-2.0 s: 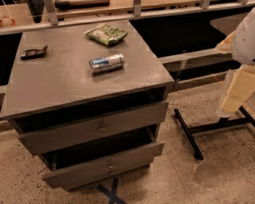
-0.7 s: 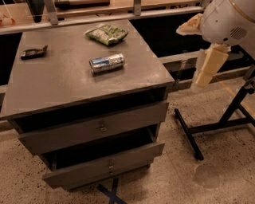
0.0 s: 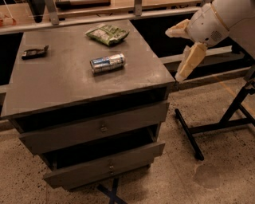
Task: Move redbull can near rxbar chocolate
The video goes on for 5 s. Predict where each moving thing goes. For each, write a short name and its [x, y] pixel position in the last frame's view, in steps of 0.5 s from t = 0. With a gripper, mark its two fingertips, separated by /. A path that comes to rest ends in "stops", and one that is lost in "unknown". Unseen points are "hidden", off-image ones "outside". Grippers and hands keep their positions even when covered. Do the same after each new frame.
robot gripper: [178, 81]/[166, 33] [165, 76]/[156, 38] [161, 77]/[155, 39] [150, 72]/[146, 35] [144, 68]/[140, 35] [139, 66]/[133, 36] [130, 66]/[123, 36] [124, 70]/[117, 42] [119, 71]/[114, 47] [116, 69]/[113, 50] [113, 67]/[112, 54]

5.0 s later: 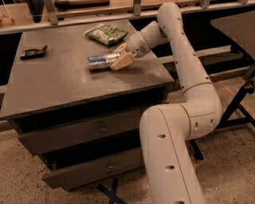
blue and silver Red Bull can: [105, 61] [103, 58] [100, 49] [95, 24] [98, 16] [100, 21] [97, 28] [94, 43] [92, 45] [86, 30] [84, 25]
robot gripper: [113, 67]/[112, 54] [112, 65]/[111, 51] [111, 57]/[110, 41] [106, 33]/[105, 16] [108, 25]/[108, 9] [108, 31]/[108, 16] [104, 36]/[103, 22] [102, 50]/[101, 36] [101, 53]/[100, 38] [97, 38]/[96, 23] [96, 32]/[95, 18]

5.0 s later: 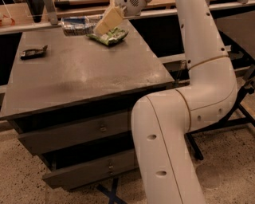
blue and silver Red Bull can: [84, 25] [83, 20] [85, 15] [90, 16] [100, 27] [109, 42] [113, 52] [101, 44] [91, 44] [84, 48] [76, 51]
robot gripper: [96, 32]/[95, 18] [94, 25]/[95, 14] [96, 19]/[98, 11] [102, 20]/[105, 12] [111, 33]/[112, 22] [119, 50]/[119, 37] [120, 60]/[120, 47] [108, 53]/[110, 40] [99, 53]/[101, 40] [92, 56]/[93, 43] [85, 59]/[86, 46]

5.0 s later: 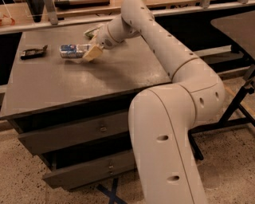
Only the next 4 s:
blue and silver Red Bull can: [76, 51] [71, 51] [66, 50] [62, 49] [61, 49] [61, 49] [61, 51] stops
robot gripper: [85, 59]/[86, 46] [80, 58]/[80, 45] [75, 57]/[75, 44] [72, 56]/[71, 44] [71, 56]/[71, 44] [70, 56]/[70, 43] [70, 58]/[72, 41] [71, 63]/[77, 34] [74, 62]/[80, 31]

